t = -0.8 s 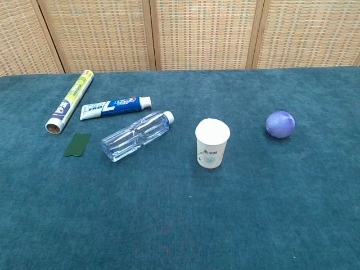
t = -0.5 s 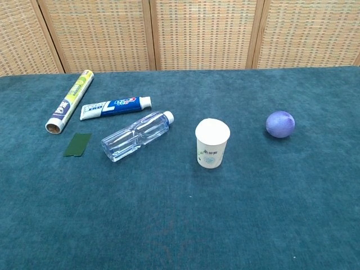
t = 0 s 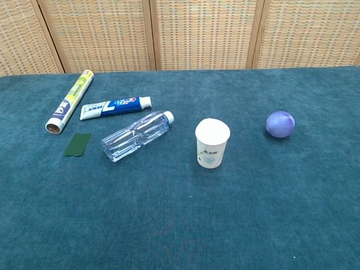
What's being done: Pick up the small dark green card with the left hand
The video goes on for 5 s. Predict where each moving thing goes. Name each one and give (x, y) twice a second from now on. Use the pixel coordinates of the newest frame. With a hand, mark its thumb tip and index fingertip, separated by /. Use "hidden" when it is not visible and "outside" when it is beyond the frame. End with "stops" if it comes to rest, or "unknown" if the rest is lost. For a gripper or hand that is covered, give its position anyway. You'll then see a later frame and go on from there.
left robot hand: outside (4, 157)/(31, 89) (30, 157)/(55, 97) (64, 156)/(85, 108) (67, 158)/(90, 108) (64, 159)/(89, 110) (66, 158)/(89, 111) (70, 157)/(92, 112) (73, 153)/(94, 113) (73, 149)/(92, 115) (75, 148)/(87, 131)

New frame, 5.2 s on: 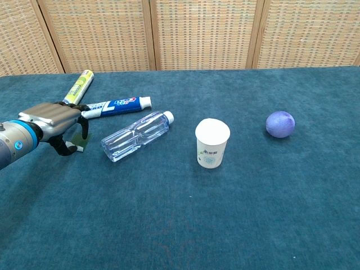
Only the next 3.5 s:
small dark green card: (78, 143) (78, 143) (78, 143) (78, 142) (78, 140) (79, 123) (83, 104) (78, 106)
left robot hand: (76, 148)/(84, 138) (76, 149)/(78, 144) (75, 149)/(76, 145) (74, 147)/(75, 143) (75, 139)/(76, 136) (77, 114)/(78, 111) (74, 93)/(79, 74) (69, 90)/(79, 46)

